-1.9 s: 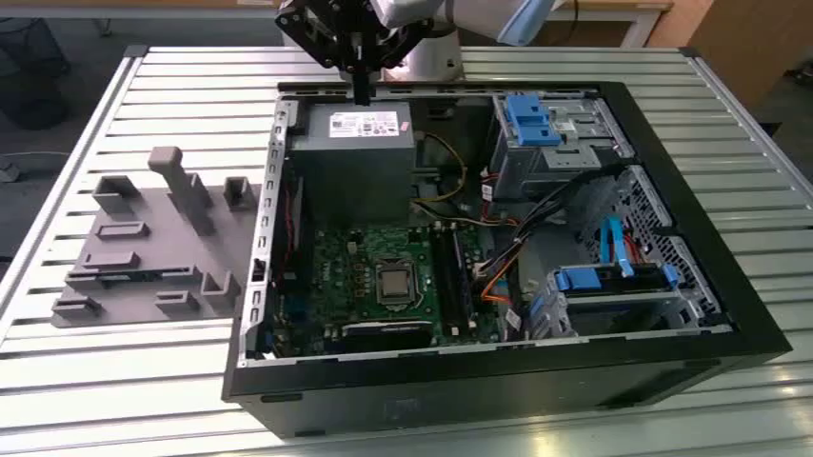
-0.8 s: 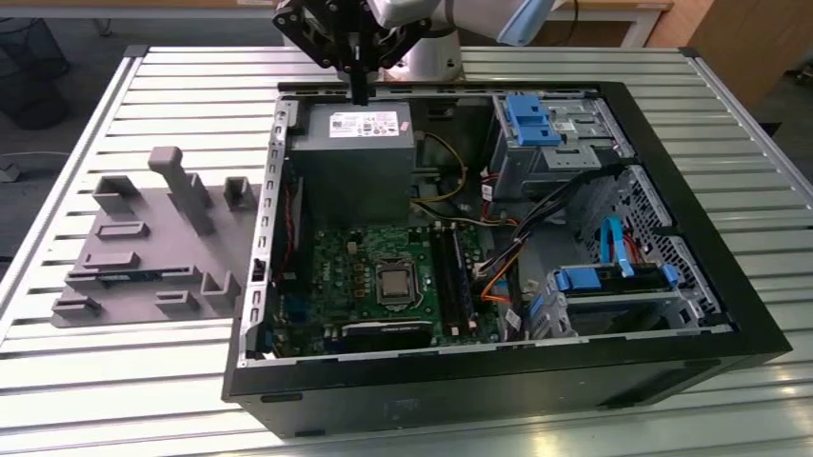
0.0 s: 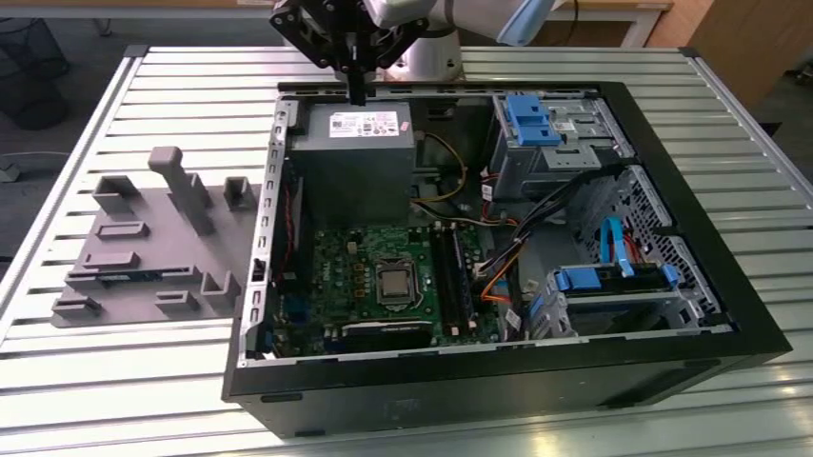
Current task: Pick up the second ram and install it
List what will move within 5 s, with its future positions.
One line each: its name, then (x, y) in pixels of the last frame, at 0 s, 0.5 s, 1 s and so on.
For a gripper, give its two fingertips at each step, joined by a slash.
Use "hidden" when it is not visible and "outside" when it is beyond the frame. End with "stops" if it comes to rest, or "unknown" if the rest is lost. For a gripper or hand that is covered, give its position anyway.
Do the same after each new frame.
gripper: (358, 113)/(357, 113) (356, 113)/(355, 113) (353, 113)/(353, 113) (351, 113)/(350, 113) (349, 113)/(348, 113) (347, 113)/(346, 113) (345, 114)/(344, 114) (343, 114)/(342, 114) stops

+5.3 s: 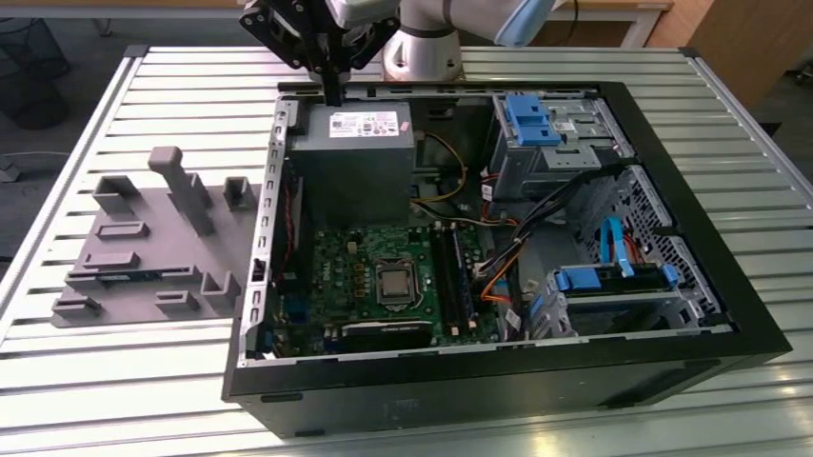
gripper: (334, 114)/(334, 114) (331, 114)/(330, 114) (328, 114)/(327, 114) (325, 114)/(325, 114) (323, 115)/(322, 115) (321, 115)/(321, 115) (320, 115)/(319, 115) (318, 115)/(318, 115) (317, 115)/(316, 115) (313, 115)/(313, 115) (308, 115)/(307, 115)

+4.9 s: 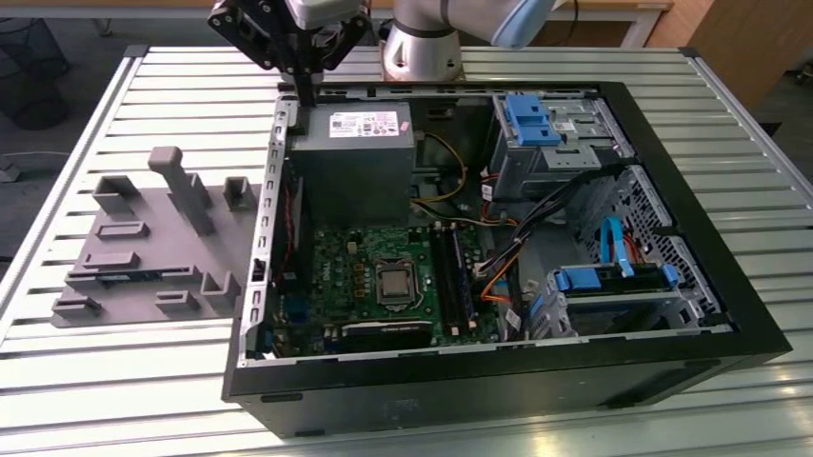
gripper: (309, 115)/(309, 115) (303, 116)/(302, 116) (297, 116)/(296, 116) (294, 116)/(293, 116) (289, 116)/(289, 116) (286, 116)/(285, 116) (285, 116)/(284, 116) (283, 116)/(282, 116) (278, 116)/(277, 116) (270, 117)/(270, 117) (266, 117)/(265, 117)

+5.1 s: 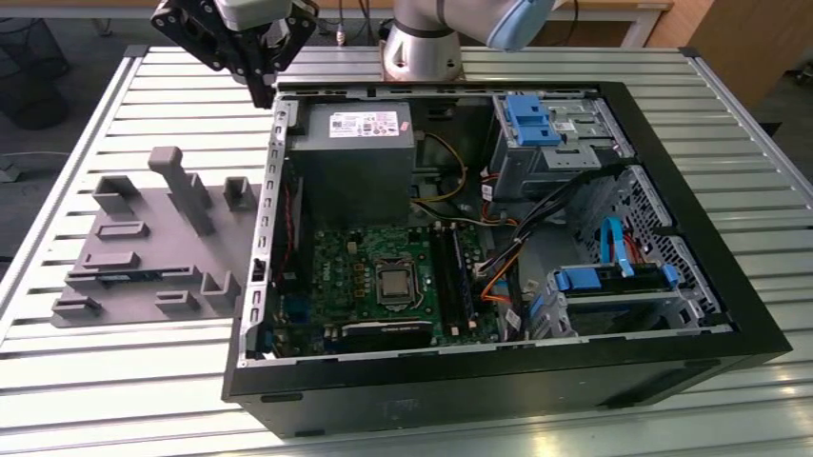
gripper: (265, 117)/(264, 117) (260, 117)/(259, 117) (256, 117)/(255, 117) (252, 118)/(252, 118) (248, 118)/(248, 118) (245, 118)/(244, 118) (240, 118)/(240, 118) (236, 118)/(236, 118) stops

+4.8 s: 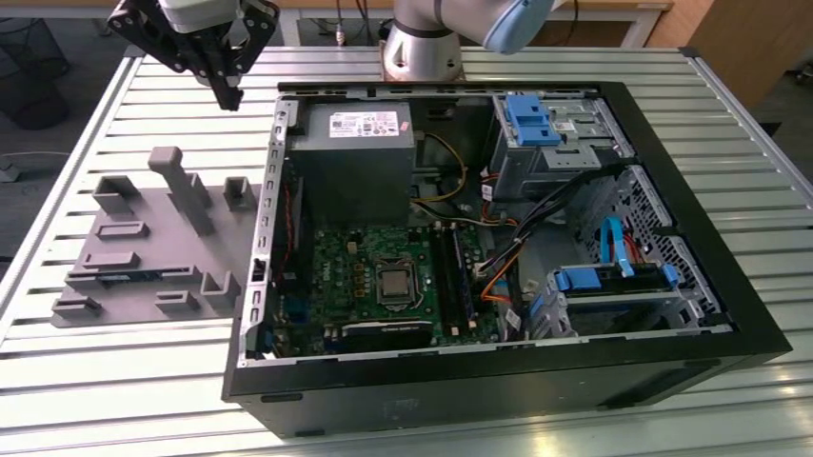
gripper: (232, 119)/(231, 119) (232, 119)/(231, 119) (229, 119)/(229, 119) (216, 121)/(215, 121) (207, 129)/(206, 129) (190, 136)/(190, 136) (165, 139)/(165, 139) (148, 145)/(148, 145) (125, 148)/(124, 148) (110, 156)/(110, 156) (93, 162)/(92, 162)

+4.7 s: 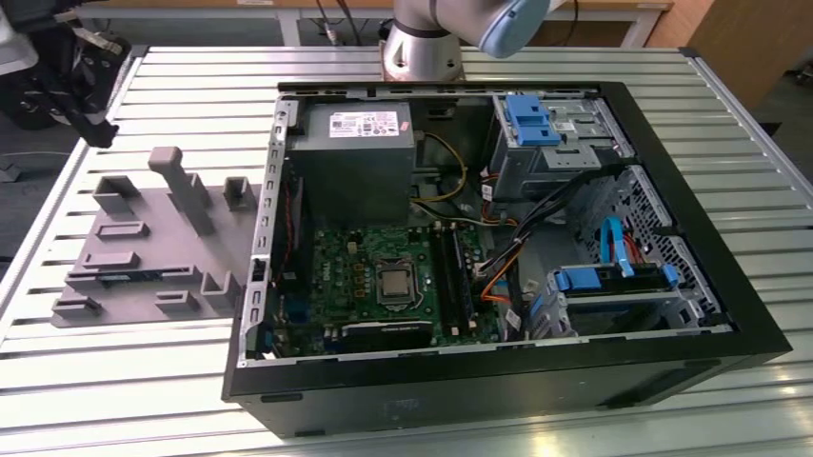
gripper: (104, 159)/(104, 159) (85, 163)/(85, 163) (66, 168)/(66, 168) (57, 170)/(56, 170) stops

